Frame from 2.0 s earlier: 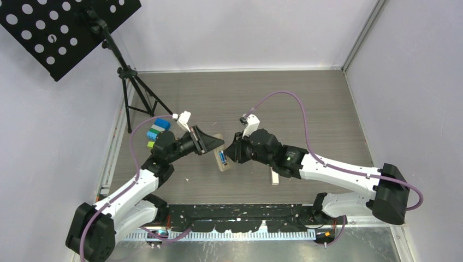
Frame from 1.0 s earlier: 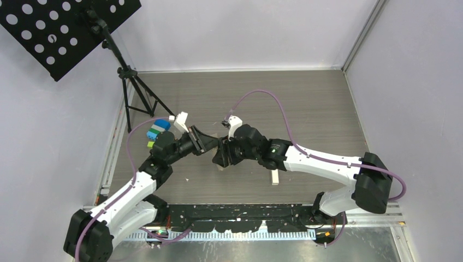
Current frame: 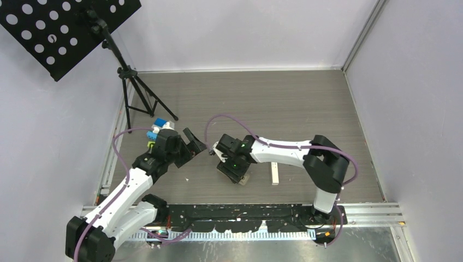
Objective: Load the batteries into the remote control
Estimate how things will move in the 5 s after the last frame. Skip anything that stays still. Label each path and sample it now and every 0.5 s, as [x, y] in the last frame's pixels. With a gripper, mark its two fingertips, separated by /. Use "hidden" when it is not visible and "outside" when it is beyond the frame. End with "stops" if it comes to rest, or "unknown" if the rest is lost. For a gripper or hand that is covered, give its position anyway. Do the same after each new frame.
small beige battery cover: hidden hidden [248, 154] [248, 154] [248, 154] [248, 154] [244, 153] [227, 152] [226, 151] [229, 144] [227, 124]
robot's left gripper: [191, 157]/[206, 146] [184, 158]/[199, 147] [187, 157]/[202, 147] [197, 152]/[208, 144] [199, 152]/[210, 144] [201, 151]/[211, 144] [205, 150]/[215, 143] [219, 152]/[228, 145] [225, 150]/[226, 149] [226, 144]/[227, 144] [224, 123]/[224, 123]
robot's right gripper: [235, 181]/[241, 172] [228, 179]/[236, 167] [239, 154]/[246, 149] [251, 151]/[255, 149] [249, 148]/[253, 147] [250, 150]/[254, 148] [252, 148]/[252, 148] [233, 146]/[233, 146] [232, 147]/[232, 147] [229, 137]/[243, 137] [236, 112]/[241, 125]

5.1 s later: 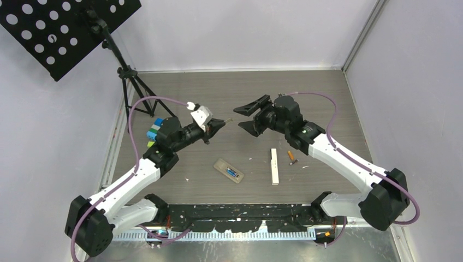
small beige battery cover: [226, 122] [226, 118] [225, 116] [230, 112] [231, 109] [233, 109] [235, 111] [238, 125] [241, 141] stops
robot's left gripper: [224, 121]/[224, 122] [226, 116]/[226, 117] [224, 115]/[226, 120] [214, 113]/[226, 120] [234, 123]/[238, 118] [233, 119]/[235, 114] [234, 117]/[235, 115] [237, 127]/[237, 127] [239, 145]/[239, 145] [239, 148]/[239, 148] [230, 144]/[237, 145]
robot's right gripper: [234, 111]/[239, 124] [227, 113]/[229, 120] [227, 114]/[227, 114] [234, 110]/[234, 110] [233, 106]/[233, 107] [236, 106]/[236, 106] [235, 111]/[236, 111] [241, 119]/[246, 125] [245, 142]/[249, 141] [245, 144]/[246, 143] [245, 143]/[245, 143]

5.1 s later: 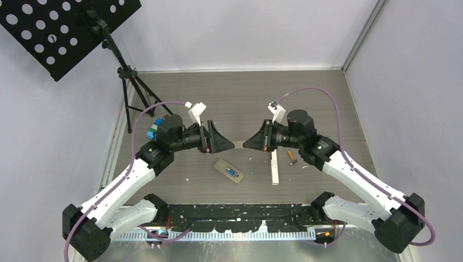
small beige battery cover: [239, 145] [231, 175] [234, 180] [233, 175] [233, 166] stops
robot's left gripper: [225, 144]/[234, 144] [202, 164]/[216, 160] [204, 165]/[218, 161] [205, 166]/[216, 163] [208, 169]/[216, 167] [210, 169]/[217, 167] stops
robot's right gripper: [245, 145]/[245, 145] [233, 179]/[233, 179] [239, 176]/[239, 176] [235, 169]/[235, 169] [238, 164]/[238, 164] [237, 166]/[237, 166] [237, 165]/[238, 166] [238, 167]/[243, 167] [241, 167]/[243, 168] [241, 168]/[241, 168] [239, 166]/[240, 166]

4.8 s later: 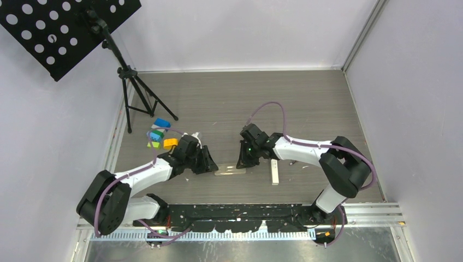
beige remote control: [230, 169] [230, 169] [230, 169] [229, 167] [246, 137] [264, 119] [268, 116] stops
small beige battery cover: [234, 168] [234, 168] [234, 168] [233, 167] [248, 139] [265, 122] hidden hidden [269, 119] stops
slim white remote control: [274, 166] [274, 166] [274, 166] [274, 166] [274, 166] [274, 166] [274, 166] [274, 166] [274, 166] [257, 162] [244, 159]
long white battery cover: [274, 166] [274, 166] [274, 166] [274, 166] [274, 166] [274, 166] [274, 166] [274, 166] [274, 165] [257, 161] [244, 158]
robot's left gripper: [212, 169]/[217, 167] [206, 161]/[216, 158] [179, 157]/[198, 150] [174, 158]/[194, 150] [174, 157]/[193, 150] [176, 159]/[196, 152] [184, 157]/[204, 152] [190, 154]/[209, 150] [196, 156]/[214, 151] [207, 151]/[222, 146] [220, 149]/[229, 146]
robot's right gripper: [238, 167]/[238, 167] [231, 164]/[244, 162] [229, 173]/[238, 158] [235, 172]/[238, 161] [241, 146]/[248, 139] [265, 122]/[275, 121] [265, 125]/[282, 126] [268, 156]/[285, 157] [271, 164]/[277, 164] [254, 160]/[259, 158] [237, 158]/[241, 154]

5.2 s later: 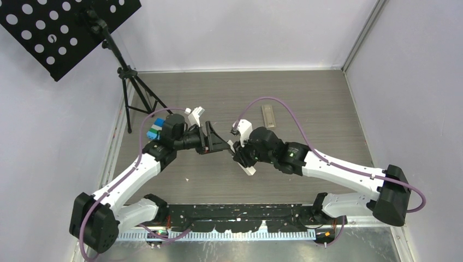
slim white remote control: [241, 158] [239, 157] [239, 157] [237, 157] [238, 156] [235, 136] [234, 120] [233, 118] [233, 121] [233, 125] [231, 125]
long white battery cover: [241, 157] [239, 156] [239, 156] [238, 156] [239, 155] [236, 136] [234, 118] [234, 117] [234, 119] stops
robot's left gripper: [223, 149]/[230, 146] [229, 149]/[231, 147] [230, 149]/[233, 147] [230, 149]/[233, 147] [229, 149]/[231, 147] [227, 125]/[229, 128] [227, 109]/[227, 117] [227, 110]/[227, 119] [225, 112]/[225, 121] [224, 115]/[224, 124] [224, 117]/[225, 126]
robot's right gripper: [235, 157]/[239, 153] [233, 157]/[237, 152] [234, 157]/[238, 152] [231, 156]/[235, 152] [231, 158]/[246, 148] [248, 129]/[256, 137] [240, 114]/[236, 123] [245, 118]/[241, 120] [247, 120]/[239, 126] [250, 125]/[250, 128] [249, 127]/[250, 129]

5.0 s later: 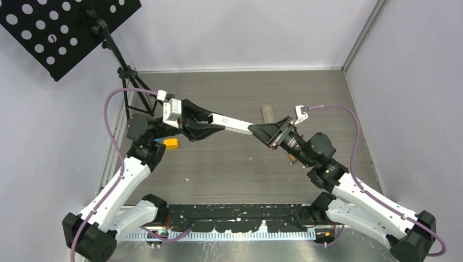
slim white remote control: [231, 125] [223, 127] [216, 142] [214, 149] [217, 154] [221, 159] [221, 163] [221, 160] [221, 158] [217, 147] [209, 128]
long white battery cover: [234, 123] [232, 122] [243, 122] [245, 140] [243, 149] stops
robot's left gripper: [224, 117]/[225, 126] [220, 119]/[222, 128] [214, 130]/[217, 136] [208, 144]/[211, 150] [211, 144]/[213, 149] [215, 151]/[216, 158] [216, 152]/[216, 159] [216, 149]/[217, 156] [217, 147]/[217, 154] [215, 137]/[217, 145] [202, 122]/[212, 119]
robot's right gripper: [249, 126]/[250, 128] [253, 125]/[253, 125] [261, 124]/[261, 124] [259, 148]/[260, 148] [253, 148]/[266, 154] [234, 154]/[240, 146] [228, 169]/[228, 160] [236, 164]/[238, 151] [227, 167]/[230, 153] [224, 161]/[224, 156] [211, 139]/[216, 135]

